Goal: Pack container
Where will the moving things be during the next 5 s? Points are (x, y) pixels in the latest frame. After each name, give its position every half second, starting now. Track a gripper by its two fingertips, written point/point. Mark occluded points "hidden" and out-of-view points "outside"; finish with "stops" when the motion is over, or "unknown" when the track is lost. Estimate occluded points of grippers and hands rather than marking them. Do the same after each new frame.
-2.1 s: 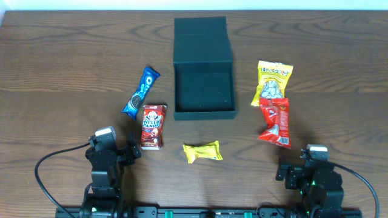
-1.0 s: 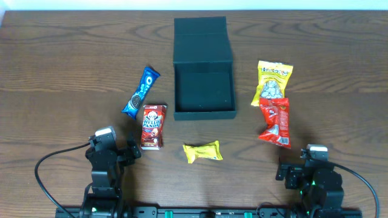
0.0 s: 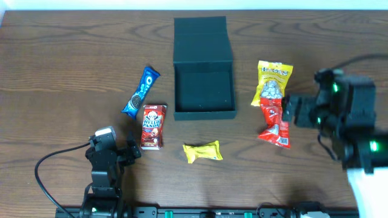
yellow candy bag: (272, 84) (272, 84) (272, 84) (272, 84) (272, 84) (271, 83) (270, 82) (270, 81) (270, 81) (261, 82) (239, 84)
robot's right gripper: (283, 99)/(317, 103) (274, 81)/(306, 87) (267, 76)/(295, 83) (261, 76)/(287, 83) (254, 83)/(279, 87) (260, 85)/(280, 87) (267, 86)/(273, 86) (268, 85)/(272, 85) (269, 86)/(272, 86) (268, 74)/(270, 74) (226, 81)/(229, 81)

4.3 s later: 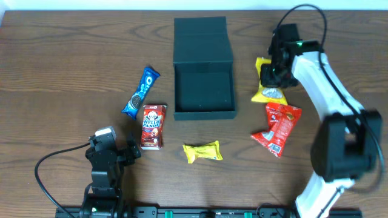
yellow candy bag: (270, 81) (248, 83) (225, 85) (217, 88) (218, 90) stops
robot's right gripper: (269, 83)/(271, 83) (241, 76)/(243, 76) (218, 91)/(220, 92) (212, 87)/(215, 86) (216, 91)/(218, 91) (216, 92)/(218, 92) (204, 93)/(228, 92) (203, 77)/(234, 75) (243, 113)/(274, 125) (266, 121)/(289, 141) (270, 121)/(293, 139)

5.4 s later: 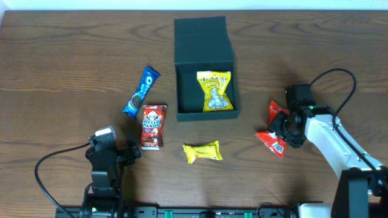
red snack bag: (279, 128) (279, 129) (280, 128) (279, 128) (246, 104) (215, 85) (197, 84) (194, 84) (192, 87) stops
robot's right gripper: (273, 129)/(286, 138) (276, 131)/(283, 136) (278, 131)/(281, 133) (278, 131)/(280, 133) (263, 107)/(264, 107) (215, 88)/(216, 88) (198, 86)/(199, 86) (199, 86)/(199, 86) (188, 89)/(207, 88) (184, 84)/(213, 82) (193, 85)/(222, 82)

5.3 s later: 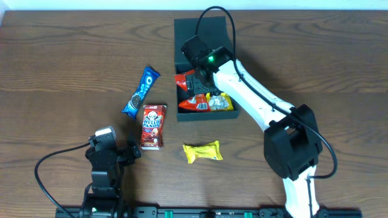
robot's right gripper: (196, 90)/(224, 87) (193, 85)/(221, 83) (194, 77)/(225, 74) (237, 89)/(275, 83) (278, 123)/(315, 124) (268, 141)/(299, 137) (268, 148)/(298, 144) (269, 159)/(299, 157) stops

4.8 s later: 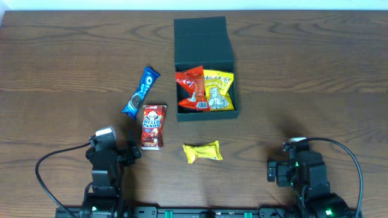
red Hello Panda box: (153, 127) (153, 127) (153, 127) (153, 127) (153, 127) (153, 127) (153, 127) (153, 127) (152, 127) (152, 128) (159, 114)
robot's left gripper: (102, 141)/(129, 134) (101, 128)/(130, 121) (113, 98)/(146, 102) (111, 80)/(139, 92) (126, 92)/(154, 96) (137, 122)/(166, 121) (137, 126)/(164, 125) (140, 127)/(162, 126) (144, 126)/(158, 126) (146, 127)/(158, 127) (145, 122)/(158, 122)

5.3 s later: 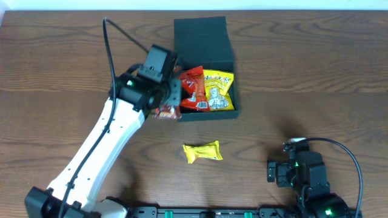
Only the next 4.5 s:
red Hello Panda box: (169, 93) (187, 93) (206, 92) (225, 91) (224, 90) (224, 90) (223, 90) stops
robot's left gripper: (162, 88)/(175, 89) (200, 75)/(211, 77) (215, 85)/(226, 85) (218, 90)/(228, 90) (208, 88)/(234, 87) (207, 78)/(234, 77) (204, 78)/(231, 79) (206, 79)/(235, 85) (185, 88)/(212, 94) (175, 83)/(202, 85)

